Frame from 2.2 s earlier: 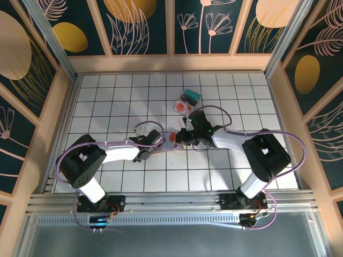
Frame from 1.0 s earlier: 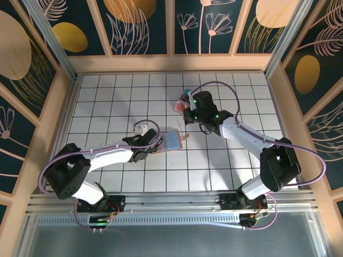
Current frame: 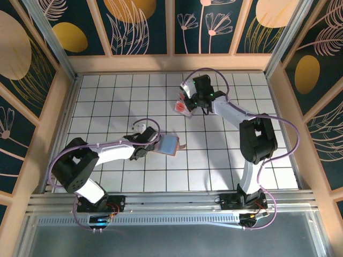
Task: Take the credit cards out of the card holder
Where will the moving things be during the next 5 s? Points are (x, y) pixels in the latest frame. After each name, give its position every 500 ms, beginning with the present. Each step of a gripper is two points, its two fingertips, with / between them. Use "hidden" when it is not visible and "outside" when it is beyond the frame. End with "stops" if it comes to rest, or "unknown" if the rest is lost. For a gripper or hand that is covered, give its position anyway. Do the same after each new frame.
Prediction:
pink card holder with clear sleeves: (161, 143) (161, 143) (161, 143) (161, 143) (161, 143) (161, 143) (161, 143) (161, 143) (161, 144) (162, 146) (171, 148)
red and white credit card: (154, 142) (154, 142) (154, 142) (154, 142) (154, 142) (154, 142) (154, 142) (154, 142) (153, 142) (154, 144) (163, 149)
robot's left gripper: (128, 140)/(147, 140) (129, 137)/(148, 136) (128, 137)/(147, 134) (127, 136)/(146, 132) (126, 136)/(145, 132) (122, 136)/(140, 130) (112, 138)/(128, 128) (107, 139)/(123, 128) stops
robot's right gripper: (186, 100)/(186, 100) (187, 103)/(187, 103) (186, 105)/(186, 105) (185, 107)/(185, 107) (183, 107)/(184, 106) (183, 106)/(186, 103) (169, 119)/(177, 117) (157, 134)/(166, 132) (155, 141)/(162, 139) (157, 148)/(162, 146) (168, 151)/(173, 148)

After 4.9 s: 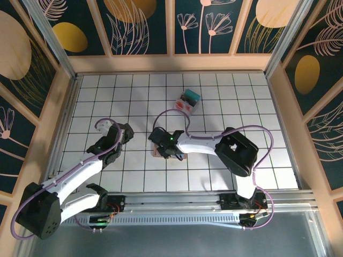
pink card holder with clear sleeves: (170, 148) (175, 148) (175, 148) (176, 148) (178, 147) (180, 146) (182, 145) stops
red and white credit card: (162, 148) (167, 149) hidden hidden hidden hidden (174, 146) stops
robot's left gripper: (108, 138)/(125, 128) (108, 138)/(125, 128) (108, 138)/(125, 128) (109, 138)/(126, 128) (112, 135)/(130, 127) (118, 133)/(135, 126) (135, 133)/(154, 131) (147, 138)/(165, 138) (145, 141)/(163, 140) (145, 142)/(163, 141) (145, 144)/(163, 143)
robot's right gripper: (166, 151)/(171, 147) (169, 148)/(175, 144) (161, 152)/(168, 148) (163, 155)/(168, 153) (167, 151)/(169, 150) (174, 149)/(179, 148) (187, 147)/(193, 146) (191, 145)/(197, 145) (191, 140)/(196, 140) (192, 131)/(195, 131) (175, 143)/(178, 143)

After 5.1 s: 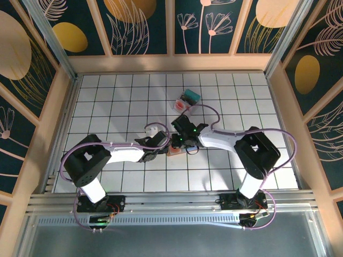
robot's left gripper: (145, 144)/(163, 143) (145, 144)/(163, 143) (145, 144)/(163, 143) (144, 144)/(162, 143) (144, 144)/(162, 143) (144, 144)/(162, 143) (143, 144)/(161, 142) (143, 144)/(161, 142) (141, 143)/(159, 142) (151, 136)/(169, 138) (150, 138)/(168, 141)
robot's right gripper: (174, 144)/(178, 144) (176, 144)/(179, 144) (176, 145)/(181, 145) (176, 146)/(179, 146) (175, 144)/(177, 145) (173, 145)/(175, 145) (175, 142)/(176, 143) (180, 142)/(180, 142) (184, 142)/(184, 142) (183, 142)/(184, 142) (180, 143)/(182, 143)

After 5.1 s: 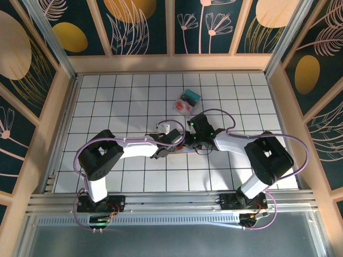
pink card holder with clear sleeves: (181, 143) (181, 143) (181, 143) (180, 143) (175, 142) (173, 142) (173, 142) (170, 141) stops
red and white credit card: (180, 143) (181, 143) (180, 143) (180, 143) (184, 137) (189, 130) (196, 119) (194, 109) (185, 100) stops
robot's left gripper: (150, 138)/(168, 141) (150, 139)/(168, 141) (150, 139)/(168, 141) (149, 139)/(167, 140) (143, 139)/(161, 139) (136, 133)/(155, 133) (144, 142)/(163, 142) (138, 143)/(156, 143) (136, 139)/(155, 138) (134, 129)/(154, 124) (129, 131)/(148, 125)
robot's right gripper: (179, 143)/(182, 143) (182, 142)/(185, 142) (179, 141)/(180, 142) (181, 140)/(181, 140) (184, 136)/(184, 136) (188, 129)/(188, 129) (196, 119)/(196, 119) (195, 111)/(195, 111) (185, 102)/(185, 102) (184, 98)/(184, 97) (183, 101)/(183, 101)

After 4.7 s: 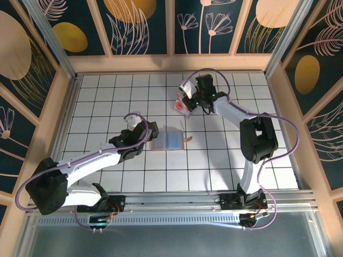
red and white credit card: (184, 107) (184, 107) (184, 107) (184, 107) (182, 108) (178, 111) stops
red and white credit card: (184, 100) (184, 101) (184, 103) (184, 105) (182, 107) (179, 110) (177, 111) (178, 111) stops
clear box of cards: (187, 103) (187, 103) (187, 103) (187, 103) (185, 104) (182, 107) stops
robot's left gripper: (132, 129)/(151, 124) (128, 131)/(147, 125) (128, 131)/(146, 125) (126, 130)/(145, 124) (125, 126)/(144, 119) (123, 125)/(142, 118) (123, 125)/(142, 118) (123, 125)/(142, 118) (122, 125)/(141, 118) (119, 124)/(138, 117) (118, 123)/(138, 116)
robot's right gripper: (184, 100)/(184, 100) (183, 103)/(183, 103) (185, 105)/(185, 105) (183, 106)/(183, 106) (182, 108)/(182, 108) (177, 112)/(177, 112) (175, 113)/(177, 111) (177, 111)/(178, 109) (179, 106)/(179, 106) (179, 102)/(179, 101) (179, 107)/(179, 107)

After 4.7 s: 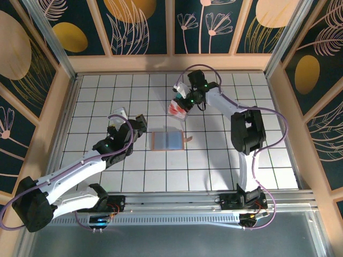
robot's left gripper: (118, 123)/(138, 116) (117, 123)/(137, 116) (117, 123)/(137, 116) (110, 121)/(129, 112) (95, 122)/(113, 112) (79, 128)/(95, 115) (72, 130)/(88, 118) (81, 127)/(99, 119) (87, 122)/(105, 117) (89, 119)/(108, 115) (86, 120)/(105, 114)
robot's right gripper: (179, 105)/(179, 105) (179, 110)/(179, 109) (178, 110)/(182, 105) (186, 98)/(198, 91) (214, 99)/(235, 98) (246, 104)/(266, 114) (255, 117)/(272, 130) (249, 118)/(267, 129) (250, 115)/(268, 125) (249, 118)/(268, 127) (240, 116)/(259, 121)

